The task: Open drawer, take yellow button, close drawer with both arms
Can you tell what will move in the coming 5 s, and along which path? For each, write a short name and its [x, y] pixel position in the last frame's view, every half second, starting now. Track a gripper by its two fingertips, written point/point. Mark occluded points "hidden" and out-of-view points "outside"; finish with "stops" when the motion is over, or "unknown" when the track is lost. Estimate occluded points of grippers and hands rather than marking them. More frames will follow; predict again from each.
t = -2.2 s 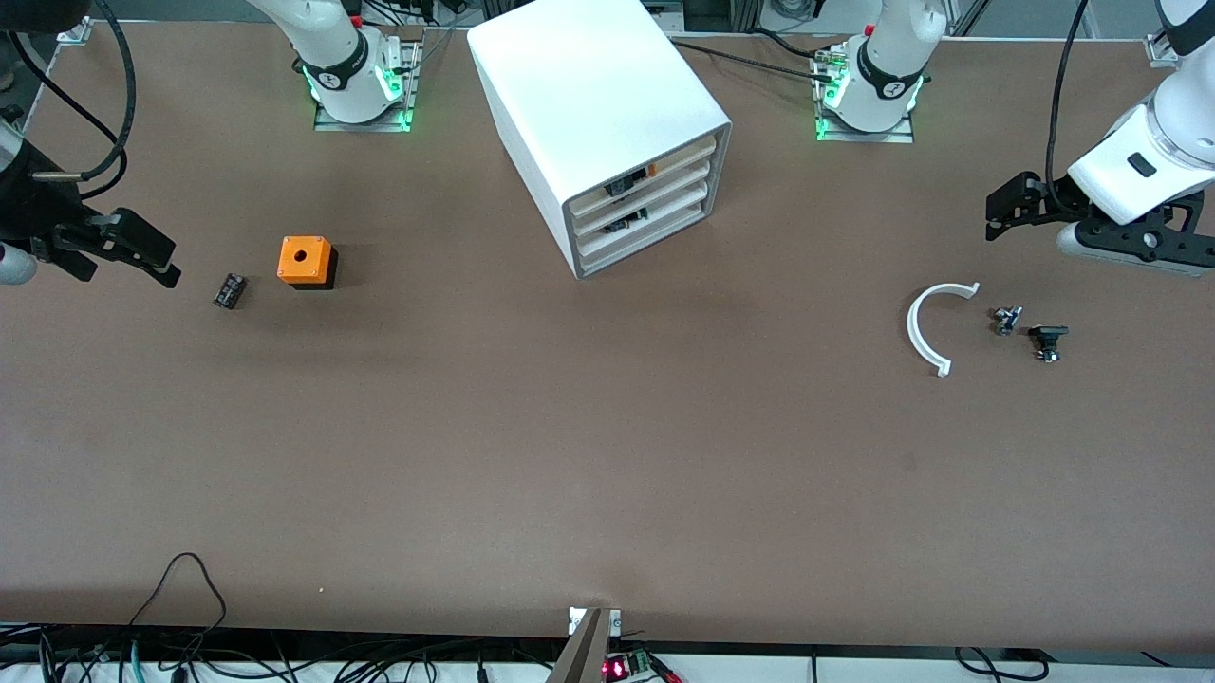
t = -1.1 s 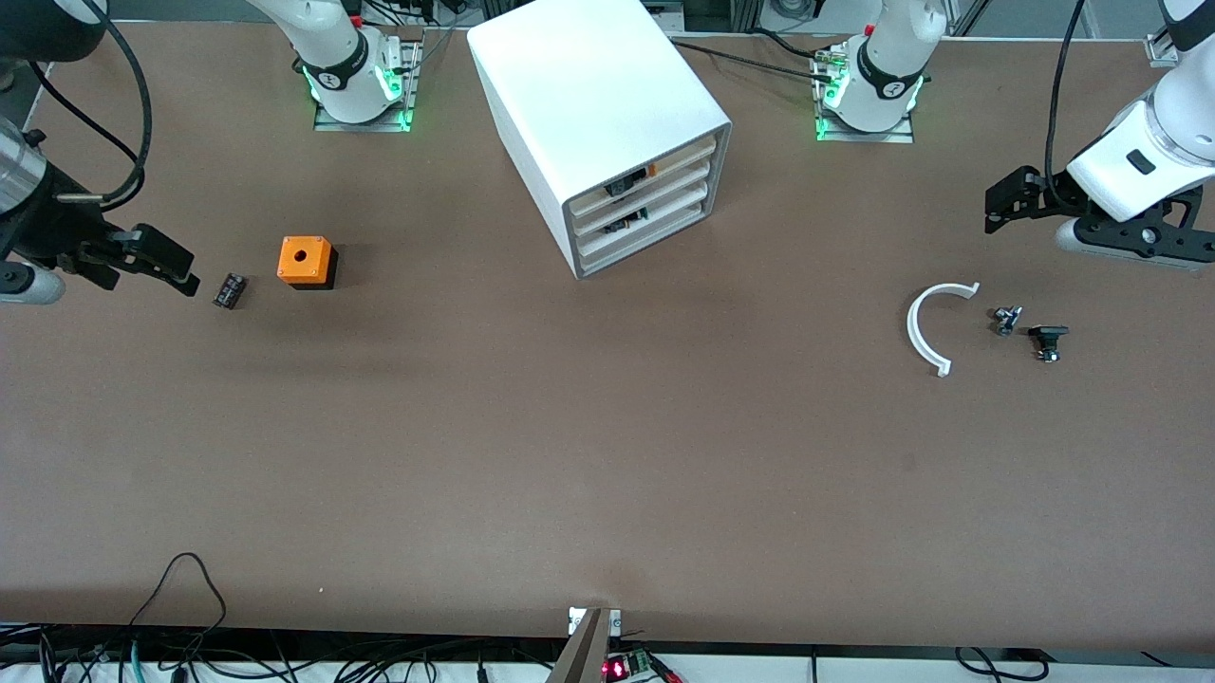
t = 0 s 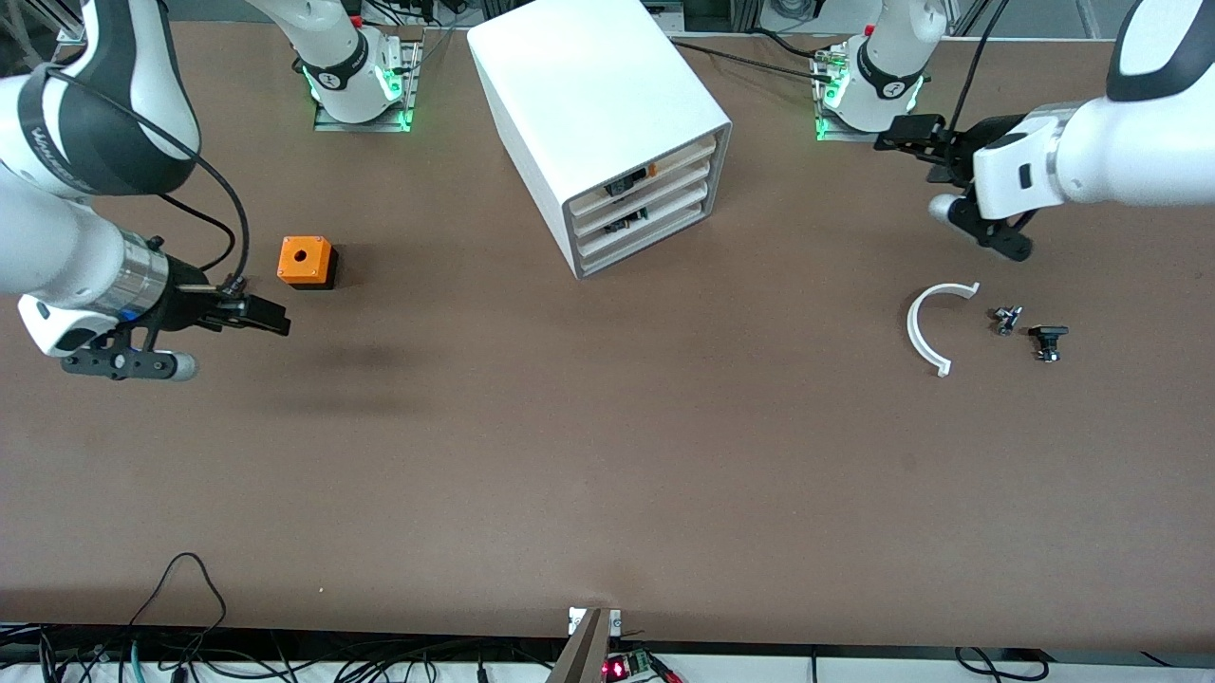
white drawer: [606, 118] [606, 118] [606, 118] [606, 118] [606, 118] [606, 118] [606, 118] [606, 118] [608, 119] [627, 136] [647, 162]
yellow button with dark body: [630, 180] [630, 180] [630, 180] [630, 180] [630, 180] [630, 180] [630, 180] [630, 180] [633, 181] [654, 189] [676, 213]
robot's left gripper: [878, 143]/[926, 173] [787, 159]/[817, 195] [708, 163]/[726, 197] [703, 170]/[711, 188] [686, 162]/[695, 182] [682, 153]/[692, 177] [682, 155]/[691, 177] [676, 160]/[682, 178] [679, 163]/[681, 169] [702, 176]/[703, 182] [722, 197]/[724, 202]
robot's right gripper: [223, 325]/[284, 329] [258, 328]/[317, 330] [292, 321]/[351, 327] [317, 312]/[374, 333] [328, 307]/[381, 336] [355, 297]/[407, 331] [378, 301]/[429, 339] [405, 300]/[454, 342] [421, 297]/[468, 340] [448, 296]/[493, 341] [461, 298]/[505, 343]

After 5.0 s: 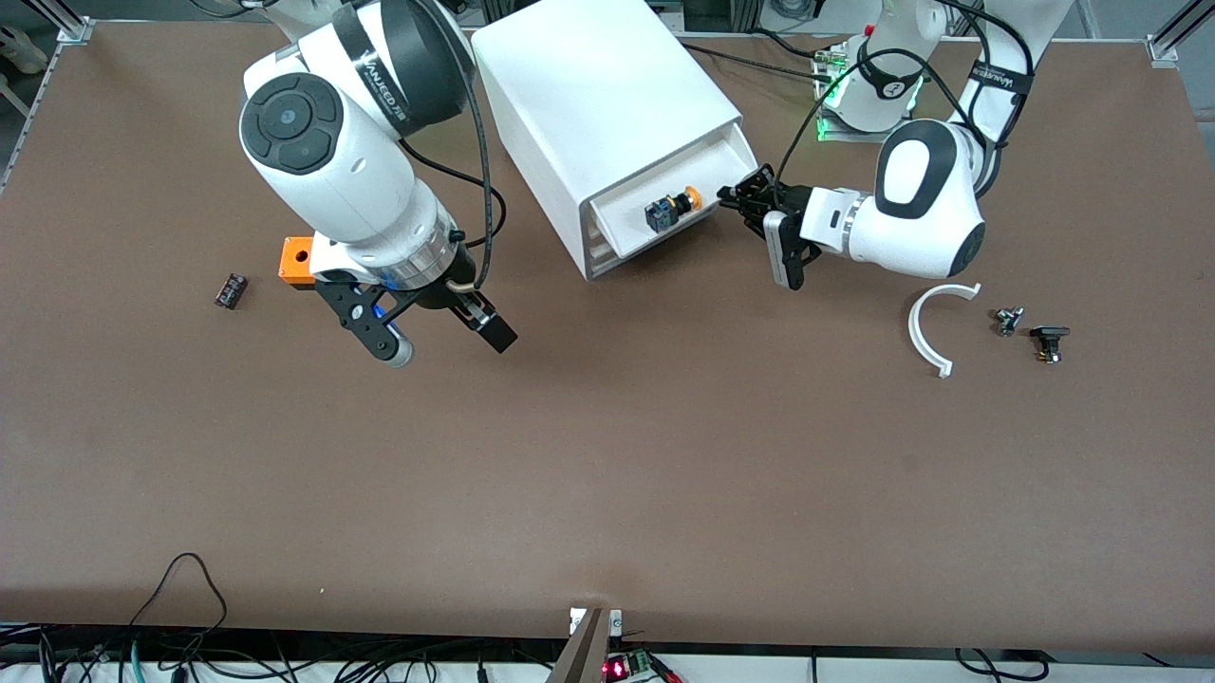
white drawer: [644, 157] [676, 200] [692, 226] stops
yellow button with dark body: [672, 209] [710, 255] [728, 286] [725, 294] [725, 294] [725, 294] [725, 294] [727, 296] [705, 299] [655, 302] [543, 326]
robot's left gripper: [720, 194]/[721, 200] [757, 239]/[759, 245] [779, 271]/[781, 277] [795, 242]/[800, 273] [843, 220]/[863, 262] [874, 224]/[920, 258] [898, 240]/[965, 266] [903, 273]/[971, 295] [888, 313]/[957, 308] [837, 360]/[893, 340] [767, 340]/[812, 315]
robot's right gripper: [459, 298]/[503, 343] [507, 288]/[548, 335] [577, 275]/[613, 322] [638, 271]/[669, 318] [686, 263]/[714, 307] [695, 270]/[723, 311] [700, 283]/[726, 322] [712, 298]/[721, 312] [707, 293]/[718, 308] [635, 307]/[649, 322] [522, 335]/[540, 349]

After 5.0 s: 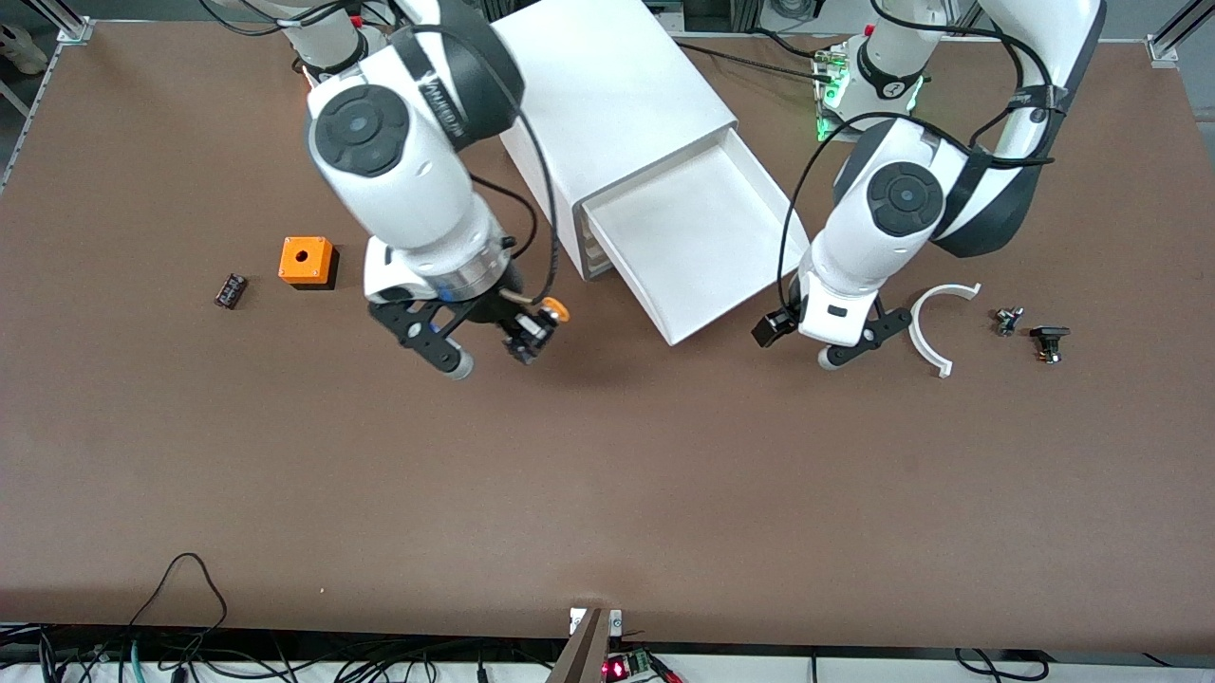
white drawer: [691, 231] [689, 229] [658, 194] [644, 168] [631, 149] [620, 135] [614, 127] stops
yellow button with dark body: [539, 326] [441, 350] [422, 359] [382, 376] [347, 387] [336, 391] stops
robot's left gripper: [766, 340]/[811, 314] [731, 318]/[776, 293] [696, 281]/[746, 260] [678, 251]/[729, 233] [665, 228]/[714, 209] [654, 213]/[704, 195] [651, 203]/[700, 184] [650, 203]/[699, 184] [646, 195]/[695, 177] [657, 195]/[708, 177] [735, 228]/[797, 216]
robot's right gripper: [518, 336]/[536, 349] [420, 361]/[440, 369] [406, 371]/[426, 374] [363, 389]/[382, 390] [330, 400]/[348, 400] [322, 402]/[339, 402] [295, 404]/[343, 403] [242, 386]/[299, 383] [195, 348]/[259, 343] [154, 301]/[223, 300] [117, 265]/[192, 264]

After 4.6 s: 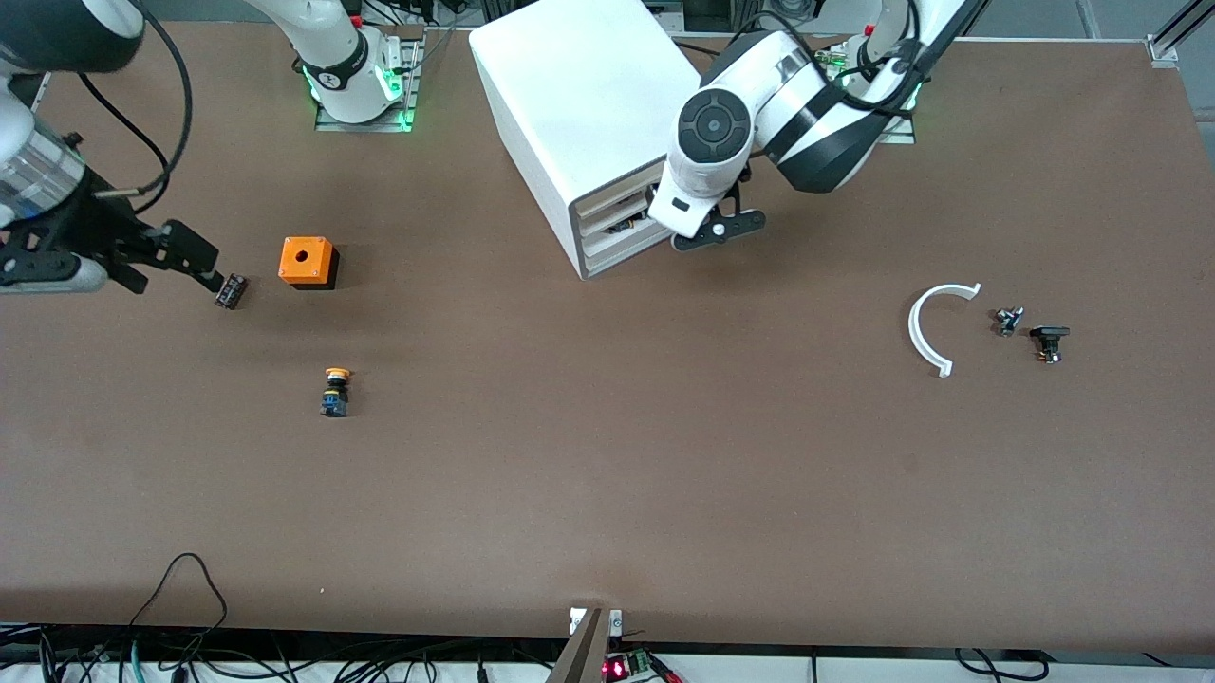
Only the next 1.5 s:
robot's left gripper: [670, 202]/[723, 186] [762, 239]/[826, 230] [868, 269]/[938, 276] [953, 270]/[1028, 287]
robot's right gripper: [145, 286]/[215, 285] [107, 261]/[183, 259] [58, 252]/[144, 252] [80, 251]/[163, 250]

